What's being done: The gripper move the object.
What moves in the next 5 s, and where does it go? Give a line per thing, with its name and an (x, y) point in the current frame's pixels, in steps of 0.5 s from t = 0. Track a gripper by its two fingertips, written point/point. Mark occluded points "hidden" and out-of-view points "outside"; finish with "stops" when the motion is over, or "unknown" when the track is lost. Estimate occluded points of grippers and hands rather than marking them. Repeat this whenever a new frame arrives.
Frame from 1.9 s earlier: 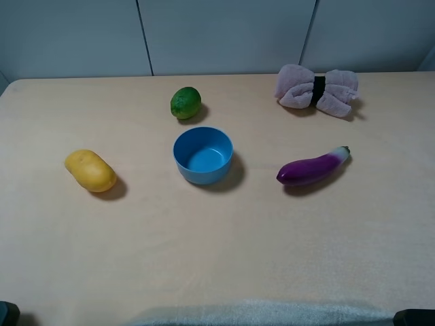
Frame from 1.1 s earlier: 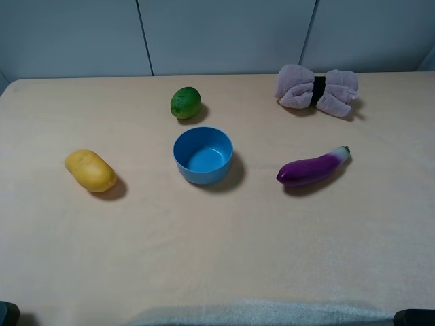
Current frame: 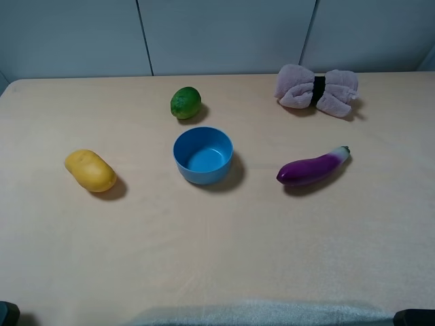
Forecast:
black robot gripper: outside outside outside outside outside outside (20, 186)/(16, 145) (60, 176)/(66, 137) (70, 182)/(78, 144) (80, 189)/(90, 151) (87, 194)/(98, 156)

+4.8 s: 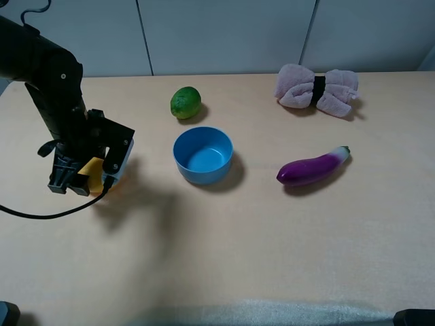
yellow potato: (88, 173) (88, 175) (87, 177) (87, 176) (89, 175) (96, 160) (90, 130) (73, 105) (51, 93) (30, 74) (48, 53)
black robot gripper: (86, 193)/(97, 155) (89, 196)/(99, 158) (91, 198)/(101, 160) (91, 197)/(100, 161) (93, 195)/(100, 162) (104, 178)/(101, 147) (108, 145)/(89, 120) (101, 117)/(66, 94) (84, 98)/(37, 80) (67, 74)/(11, 59) (83, 54)/(28, 42)

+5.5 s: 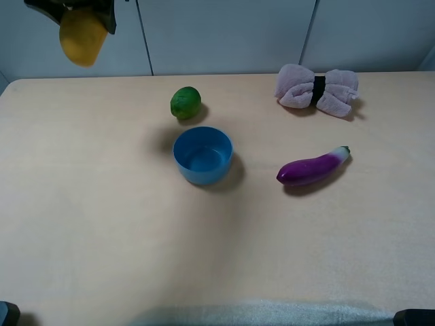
yellow potato: (84, 31) (103, 68) (119, 89) (134, 94) (143, 98) (146, 101) stops
black robot gripper: (112, 34)/(63, 25) (127, 71)/(87, 65) (140, 90)/(104, 86) (151, 93)/(119, 92) (161, 96)/(129, 96) (164, 100)/(132, 99) (164, 101)/(132, 100) (164, 101)/(132, 99) (164, 100)/(131, 98) (159, 86)/(125, 85) (140, 50)/(100, 48)

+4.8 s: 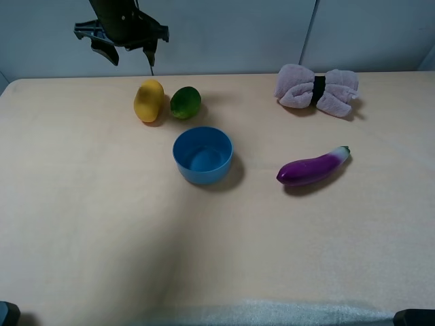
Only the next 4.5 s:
black robot gripper: (152, 66)/(116, 65) (122, 27)/(77, 24) outside outside outside outside outside outside outside outside

